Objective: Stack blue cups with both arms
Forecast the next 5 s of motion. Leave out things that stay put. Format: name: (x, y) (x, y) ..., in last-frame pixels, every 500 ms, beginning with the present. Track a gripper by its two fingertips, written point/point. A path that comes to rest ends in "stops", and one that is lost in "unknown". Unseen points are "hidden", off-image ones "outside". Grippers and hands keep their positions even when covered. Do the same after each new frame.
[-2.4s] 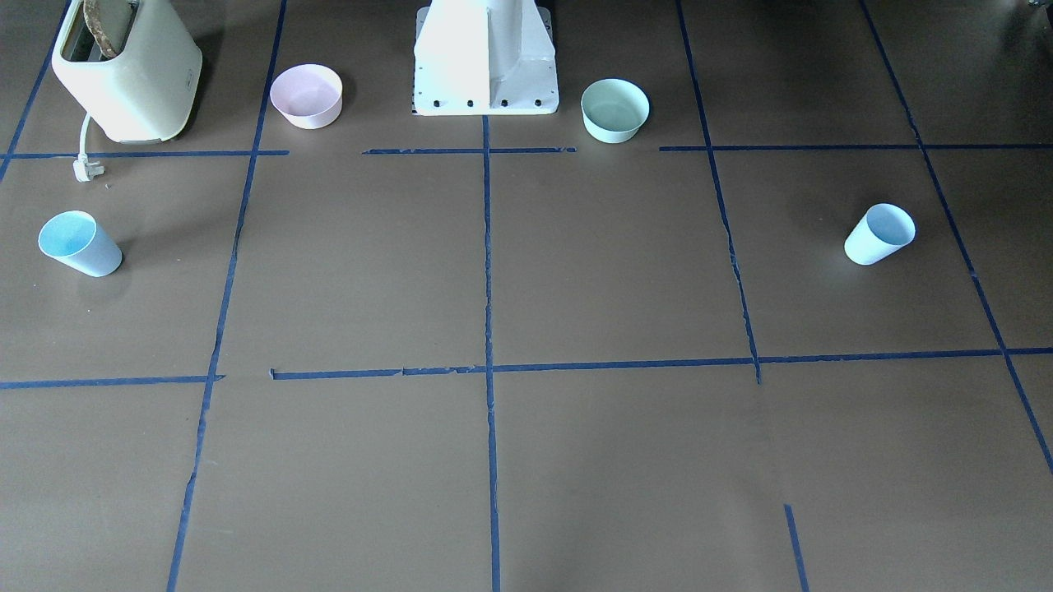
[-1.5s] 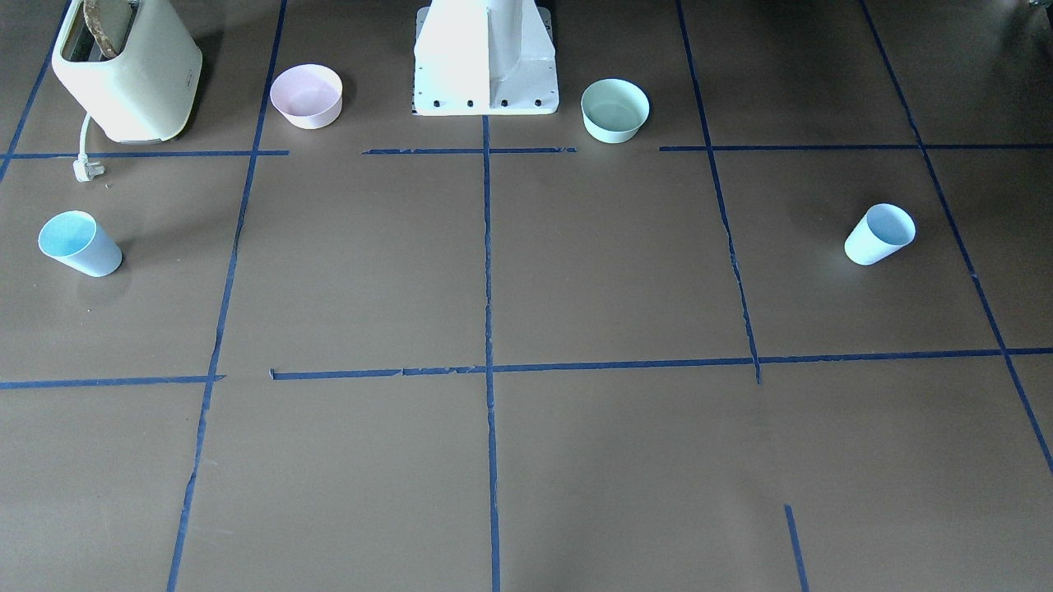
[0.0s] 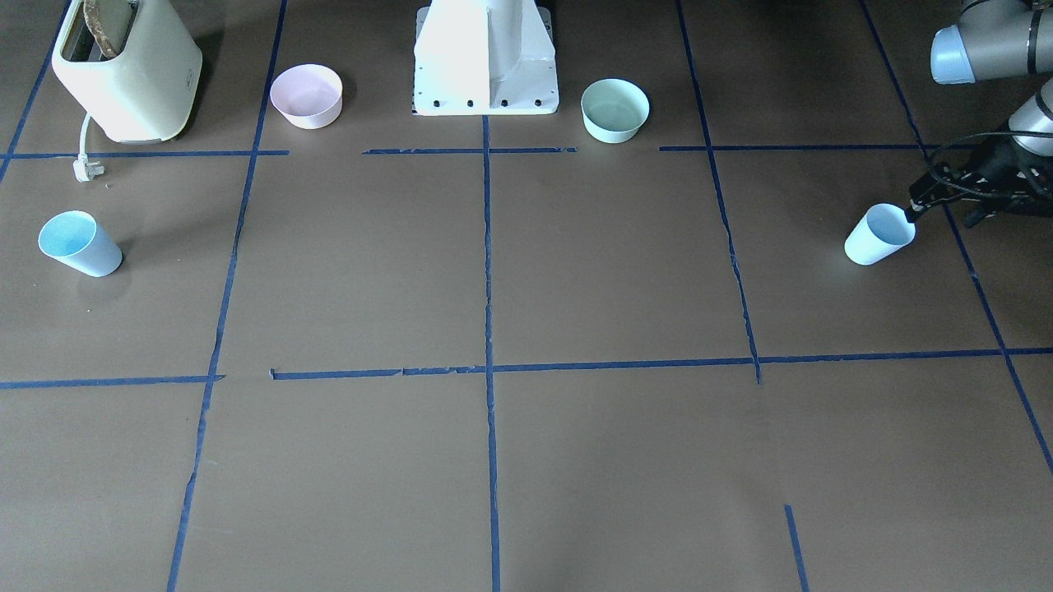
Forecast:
light blue cup: (879, 233) (879, 233) (875, 234) (816, 240) (756, 246) (697, 252) (611, 256) (526, 261) (484, 263) stops
robot's left gripper: (961, 225)/(908, 221) (939, 233)/(886, 230) (921, 240)/(882, 238) (890, 240)/(888, 240) (846, 242)/(845, 242) (709, 263)/(707, 263) (562, 259)/(560, 258) (505, 267)/(502, 266) (522, 266)/(486, 263) (597, 245)/(537, 236) (801, 259)/(738, 240)

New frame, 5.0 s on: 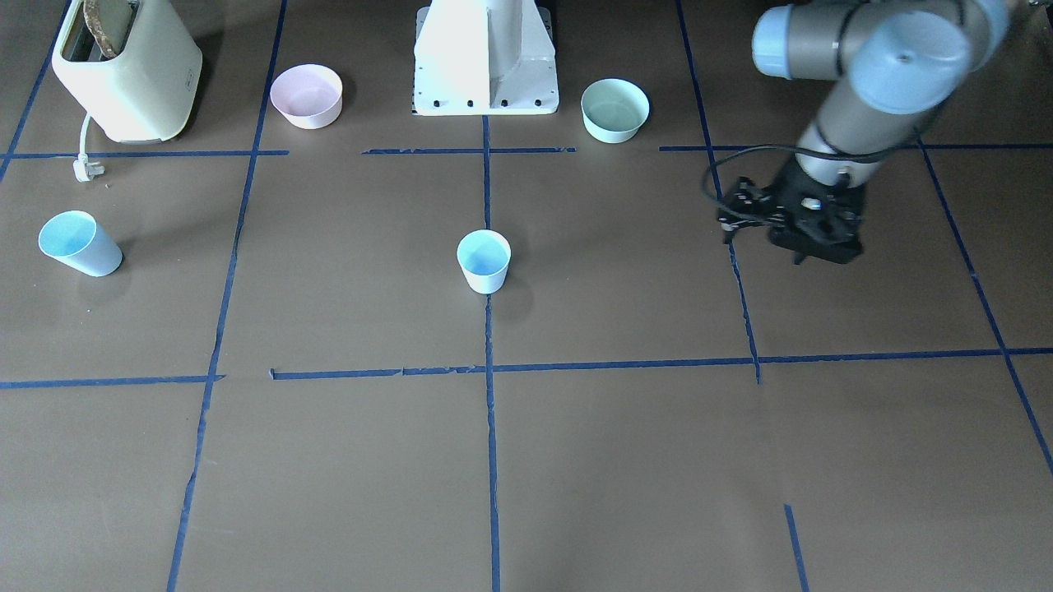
light blue cup: (79, 243) (79, 243) (79, 243) (79, 243) (79, 243) (79, 243) (79, 243) (79, 243) (156, 241) (255, 237) (350, 232)
robot's left gripper: (797, 259)/(733, 240) outside/(1002, 199) outside outside outside outside outside outside outside outside outside
robot's right gripper: outside outside outside outside (32, 227)/outside (53, 230)/outside (66, 235)/(8, 242) (57, 248)/(48, 249) (68, 244)/(66, 245) (164, 257)/(161, 257) (343, 226)/(341, 226)

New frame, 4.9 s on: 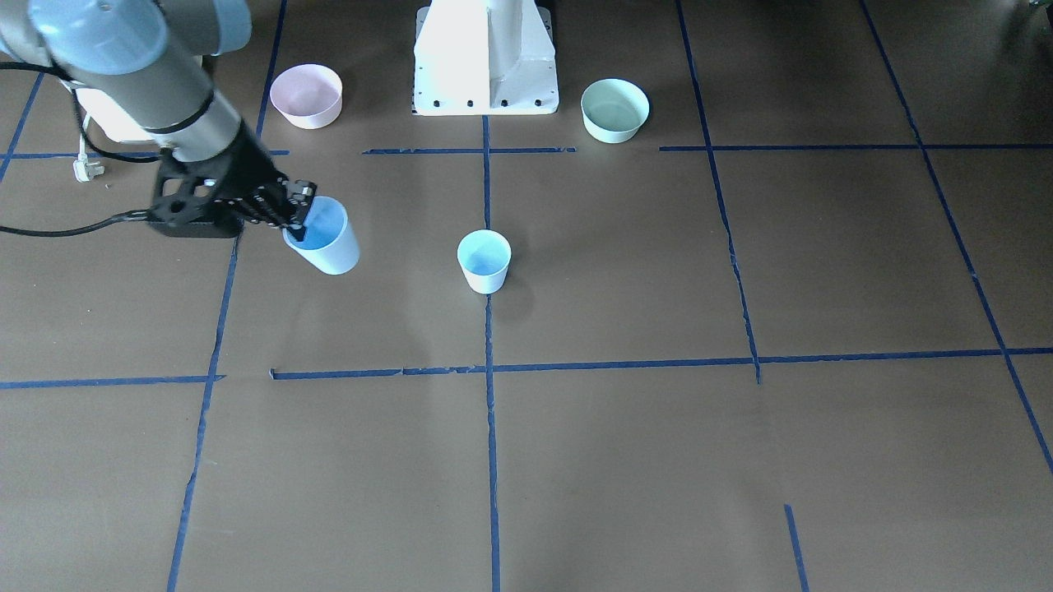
light blue cup: (324, 235) (412, 224) (472, 221) (476, 234) (481, 246) (484, 255) stops
robot's right gripper: (294, 237)/(291, 236) (422, 213)/(420, 213) (453, 221)/(451, 221) (459, 232)/(458, 232) (471, 231)/(444, 228) (381, 271)/(315, 270) (132, 300)/(57, 315) outside outside stops

